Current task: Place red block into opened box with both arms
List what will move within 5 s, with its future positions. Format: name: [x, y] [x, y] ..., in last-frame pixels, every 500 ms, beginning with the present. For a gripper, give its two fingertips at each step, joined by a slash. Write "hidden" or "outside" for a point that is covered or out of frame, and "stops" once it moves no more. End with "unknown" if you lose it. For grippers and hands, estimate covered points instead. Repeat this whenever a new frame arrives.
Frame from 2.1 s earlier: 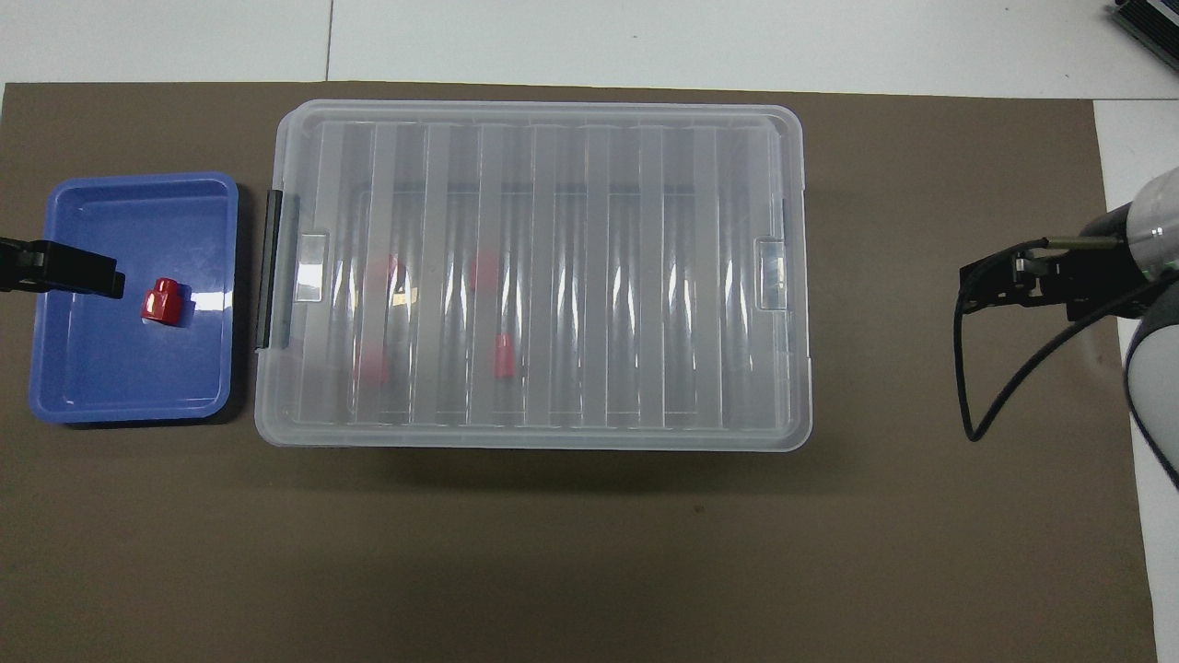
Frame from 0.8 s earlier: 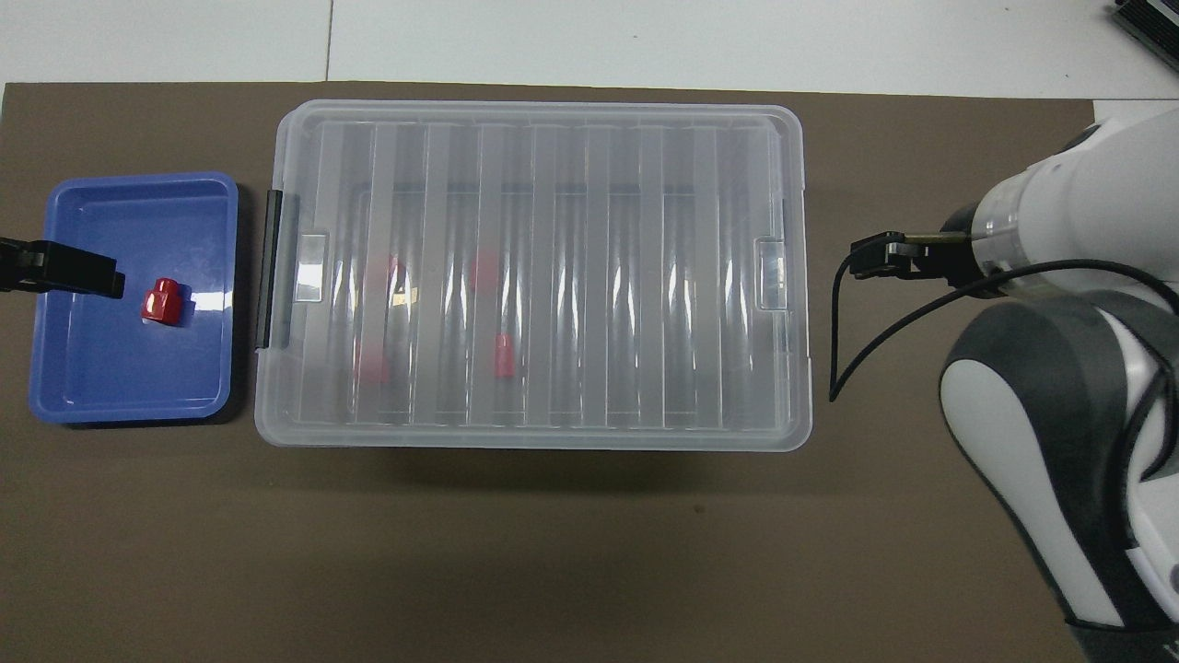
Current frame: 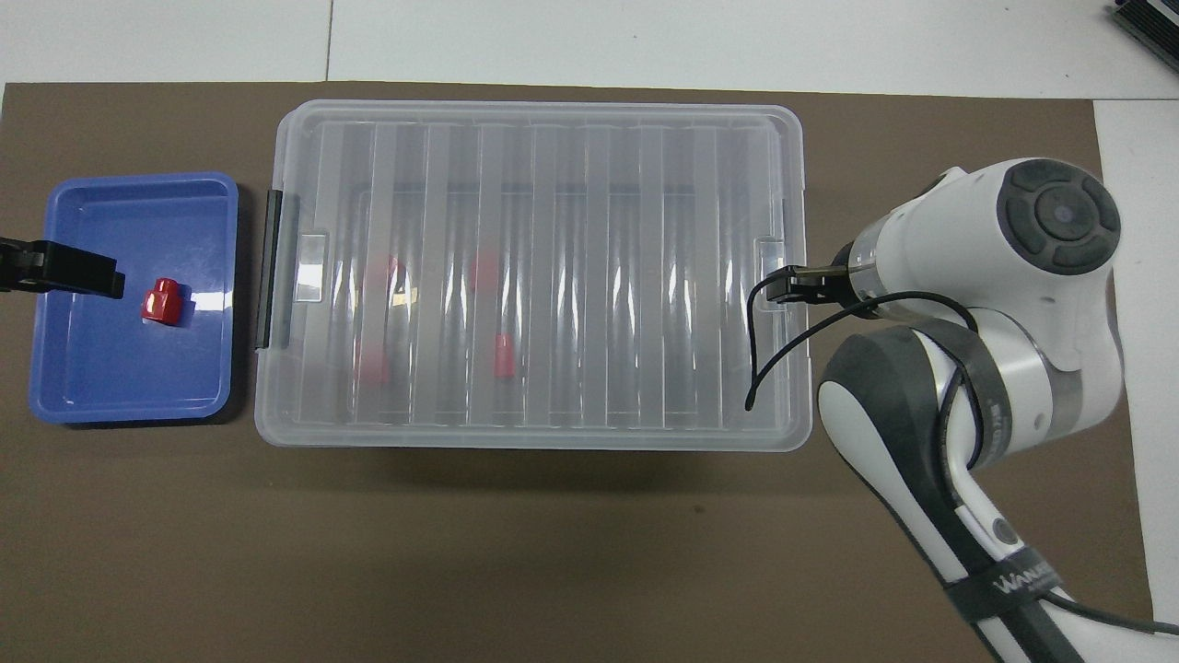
clear plastic box lid: [536, 274] [541, 274] [583, 274] [634, 275] [712, 276] [734, 276] [741, 277] stops
red block: [164, 302] [164, 302] [164, 302] [164, 302] [164, 302] [164, 302] [164, 302] [163, 301] [160, 300] [158, 300] [136, 278]
robot's left gripper: [110, 283]/[5, 277] [110, 283]/[5, 277] [110, 285]/[6, 279] [44, 302]/outside [64, 274]/outside [132, 286]/[56, 288] [184, 299]/[119, 293] [170, 305]/[107, 295] [166, 303]/[132, 297] [165, 303]/[141, 299] [149, 274]/[121, 275]
robot's right gripper: [854, 296]/[782, 295] [862, 300]/[796, 298] [906, 293]/[840, 295] [962, 289]/[897, 298] [1018, 286]/[954, 303] [1038, 286]/[974, 304] [1051, 286]/[986, 304] [1056, 280]/[982, 298] [1037, 272]/[947, 277] [1070, 275]/[969, 272] [1086, 306]/[983, 298]

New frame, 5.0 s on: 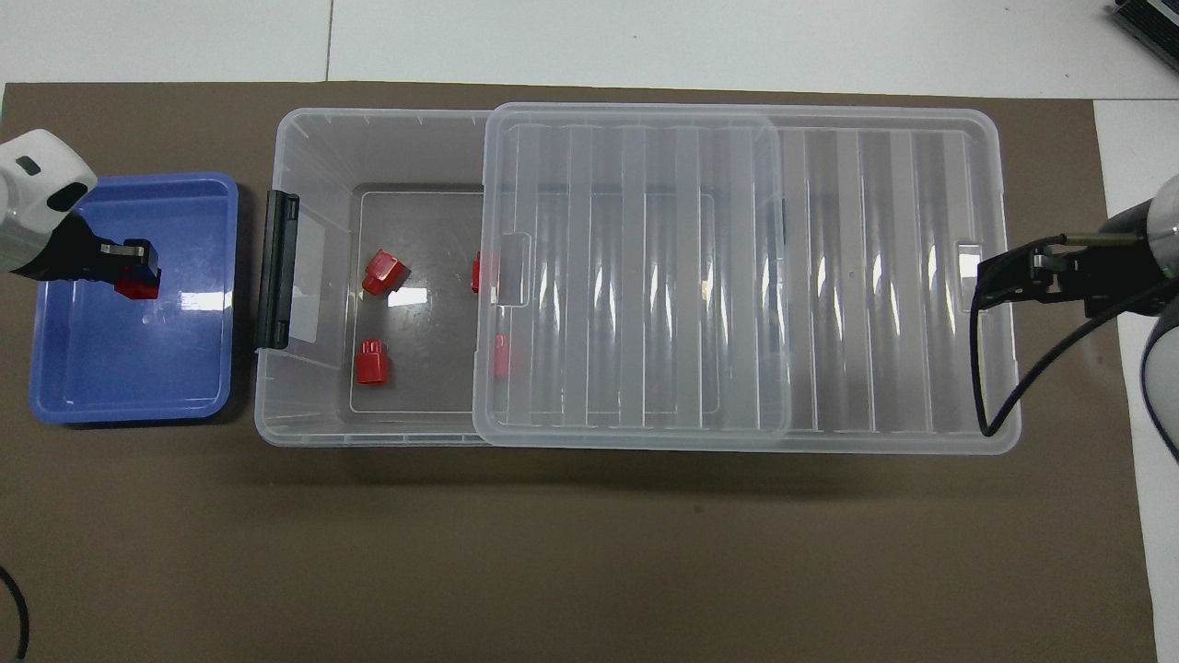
clear plastic box lid: [744, 278] [744, 278] [744, 278] [744, 278] [744, 278] [744, 278] [744, 278] [744, 278] [744, 278] [744, 278] [684, 276]
red block: [136, 278] [151, 256] [301, 236] [356, 267] [408, 307] [431, 313] stops
robot's left gripper: [149, 276]/[121, 277] [223, 230]/[193, 241] [344, 234]/[319, 249] [398, 283]/[375, 296] [417, 302]/[395, 314] [436, 305]/[415, 316] [438, 304]/[414, 317] [438, 298]/[396, 320] [357, 260]/[302, 279] [188, 262]/[108, 268] [95, 285]/outside
robot's right gripper: [1085, 305]/[982, 298] [1090, 306]/[987, 298] [1090, 306]/[987, 298] [1093, 306]/[990, 298] [1092, 298]/[990, 289] [1086, 276]/[1000, 265] [1109, 251]/[1047, 243] [1090, 249]/[1041, 241] [1059, 264]/[1038, 260] [1034, 259]/[1034, 259] [956, 249]/[955, 249]

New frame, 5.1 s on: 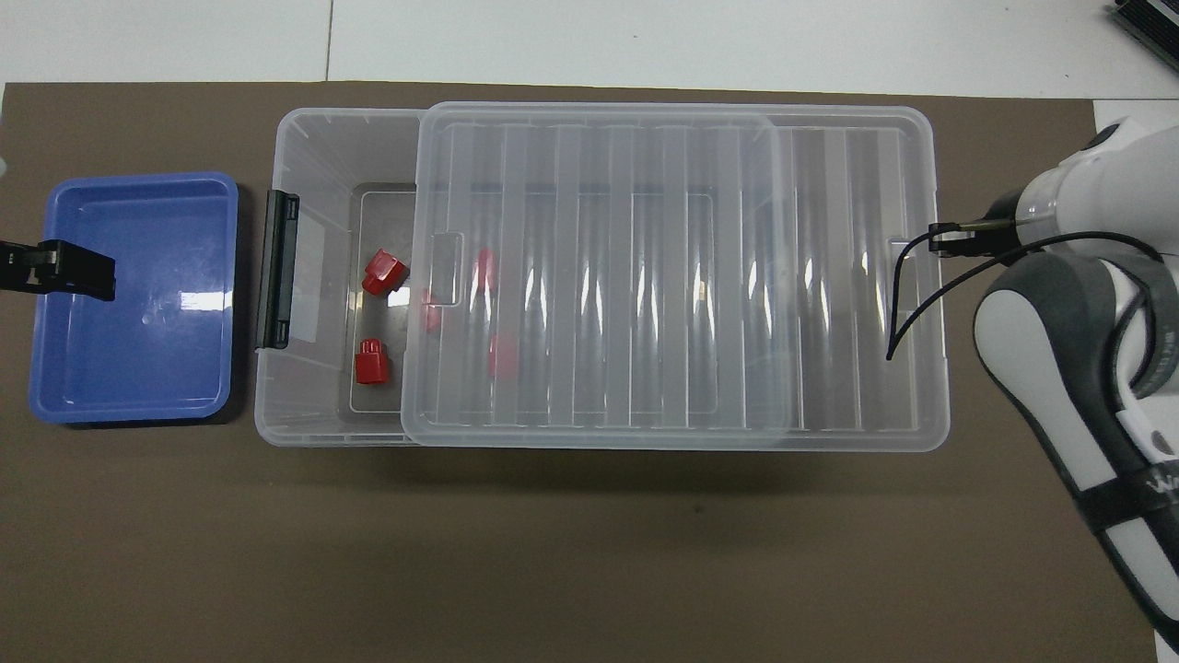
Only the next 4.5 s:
clear plastic box lid: [676, 276] [611, 275] [558, 274] [545, 274] [534, 274] stops
robot's left gripper: [100, 286]/outside [136, 291]/[37, 296] [137, 291]/[33, 293] [178, 301]/[76, 297] stops
robot's right gripper: [946, 249]/[945, 249] [857, 259]/[857, 259] [819, 269]/[818, 269] [814, 271]/[813, 271] [816, 269]/[815, 269] [933, 276]/[909, 276] [1050, 285]/[954, 281] [1084, 307]/[980, 294] [1081, 315]/[976, 301] [1079, 317]/[975, 302]

